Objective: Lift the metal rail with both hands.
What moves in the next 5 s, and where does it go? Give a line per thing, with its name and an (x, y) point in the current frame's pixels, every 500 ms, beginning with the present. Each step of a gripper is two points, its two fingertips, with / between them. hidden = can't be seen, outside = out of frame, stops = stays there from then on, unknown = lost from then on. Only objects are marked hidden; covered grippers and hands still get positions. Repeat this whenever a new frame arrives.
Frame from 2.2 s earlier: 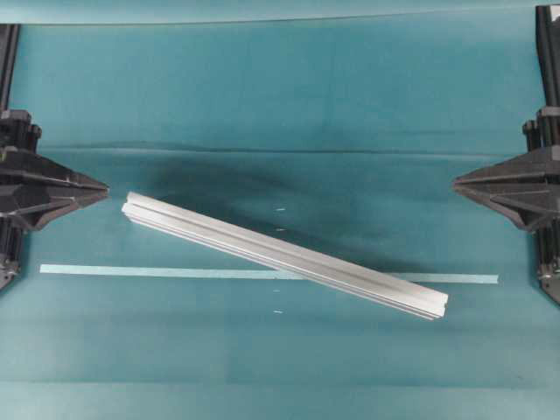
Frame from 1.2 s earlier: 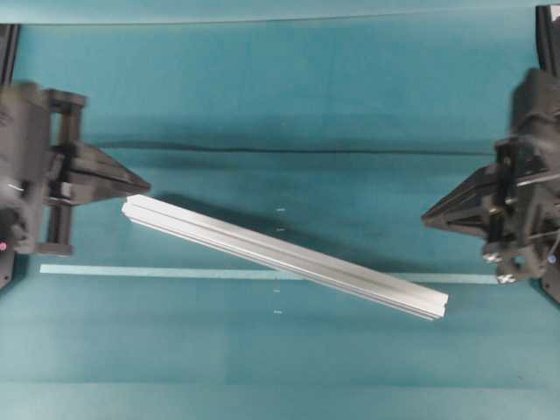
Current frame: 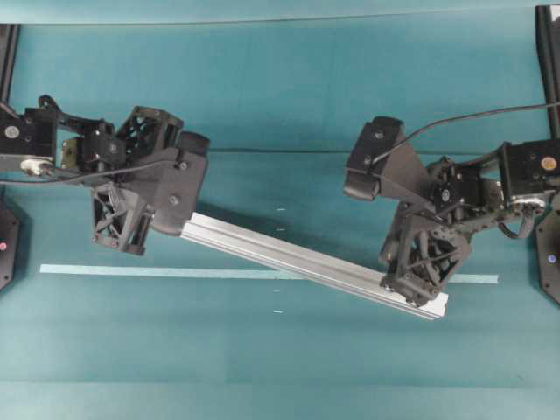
silver metal rail: (285, 255) (285, 255) (285, 255) (285, 255) (285, 255) (285, 255) (285, 255) (285, 255) (288, 252) (296, 240) (305, 221)
robot's left gripper: (210, 200)/(207, 209) (221, 180)/(199, 239) (225, 188)/(206, 245) (224, 190)/(208, 244) (219, 198)/(203, 250) (220, 199)/(204, 250) (211, 219)/(204, 238) (211, 219)/(204, 238) (208, 217)/(201, 237) (206, 199)/(200, 221) (210, 186)/(205, 210)
robot's right gripper: (374, 268)/(382, 245) (368, 302)/(386, 246) (361, 310)/(377, 255) (366, 310)/(381, 258) (362, 313)/(377, 263) (361, 315)/(376, 265) (365, 306)/(372, 286) (365, 306)/(372, 287) (364, 307)/(371, 287) (380, 288)/(388, 266) (400, 266)/(407, 242)

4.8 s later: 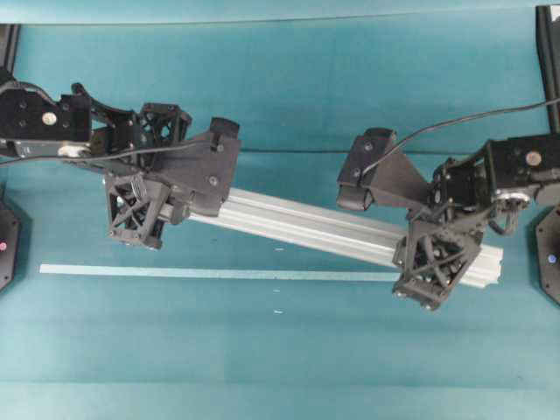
silver metal rail: (304, 227) (306, 213) (315, 190) (311, 180) (296, 190) (289, 216) (283, 232) (279, 243) (279, 248) (279, 253) (279, 254)
robot's left gripper: (211, 189)/(205, 212) (207, 188)/(202, 213) (193, 180)/(191, 206) (188, 177)/(186, 203) (190, 192)/(189, 215) (190, 208)/(188, 229) (195, 223)/(194, 242) (195, 232)/(194, 251) (197, 240)/(197, 258) (198, 243)/(197, 261) (198, 245)/(198, 263)
robot's right gripper: (396, 274)/(404, 251) (414, 255)/(416, 231) (452, 219)/(451, 191) (449, 207)/(447, 179) (419, 212)/(417, 185) (399, 242)/(397, 218) (381, 260)/(379, 238) (376, 268)/(374, 247) (373, 272)/(371, 251) stops

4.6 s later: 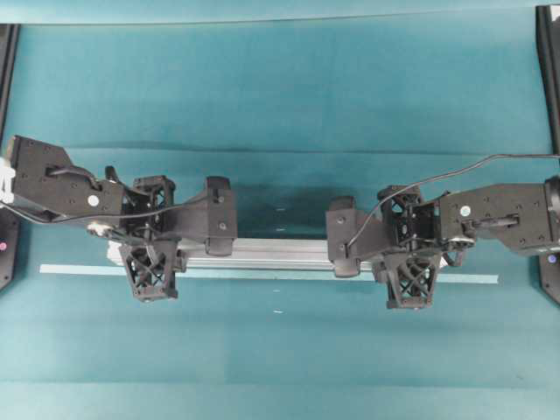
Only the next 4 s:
robot's left gripper: (198, 244)/(198, 262) (199, 245)/(199, 263) (204, 246)/(204, 264) (205, 247)/(204, 265) (209, 229)/(209, 280) (203, 228)/(201, 281) (194, 209)/(191, 268) (186, 196)/(180, 260) (170, 182)/(163, 250)
robot's right gripper: (373, 275)/(370, 254) (372, 276)/(369, 255) (370, 276)/(369, 255) (370, 277)/(369, 257) (373, 301)/(371, 253) (370, 295)/(369, 245) (366, 260)/(368, 205) (392, 244)/(394, 184) (422, 238)/(422, 174)

